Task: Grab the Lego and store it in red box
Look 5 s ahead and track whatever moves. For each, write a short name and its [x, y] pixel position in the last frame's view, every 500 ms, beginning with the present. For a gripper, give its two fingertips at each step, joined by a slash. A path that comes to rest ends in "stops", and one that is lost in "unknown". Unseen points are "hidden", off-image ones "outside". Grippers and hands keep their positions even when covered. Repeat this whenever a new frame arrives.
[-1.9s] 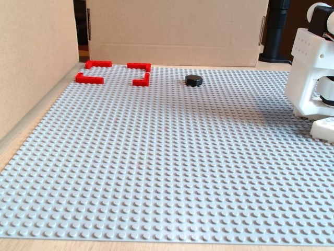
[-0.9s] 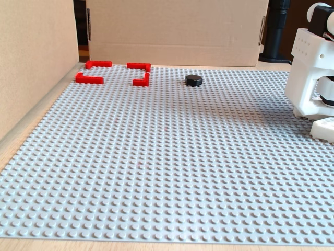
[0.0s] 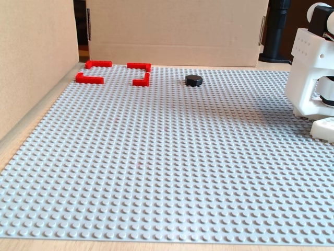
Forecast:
white robot gripper: outside outside outside outside outside [181, 14]/[192, 14] [183, 29]/[193, 28] [187, 51]/[199, 49] [192, 72]/[206, 69] [182, 76]/[196, 73] [184, 81]/[198, 77]

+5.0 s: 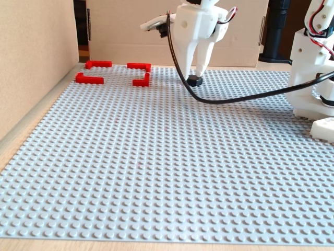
black hexagonal Lego piece: [194, 81] [194, 81] [193, 81] [171, 76] [157, 73] [157, 73] [157, 73] [157, 73] [156, 73] [158, 66] [160, 58]
white robot gripper: [184, 81]/[198, 77] [186, 83]/[201, 79] [186, 85]/[202, 80] [185, 86]/[195, 83] [180, 78]/[188, 76] [167, 67]/[179, 66] [150, 58]/[165, 55] [146, 68]/[162, 65] [147, 74]/[163, 70] [150, 67]/[165, 64] [152, 61]/[166, 59]

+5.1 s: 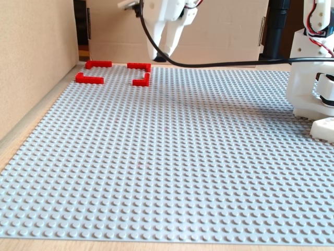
black hexagonal Lego piece: [160, 57] [145, 7] [139, 35] [133, 63] [130, 76] stops
white robot gripper: [153, 60]/[166, 58] [136, 7]/[149, 6] [130, 30]/[144, 29] [124, 53]/[138, 52] [123, 61]/[138, 59] outside outside outside outside outside outside

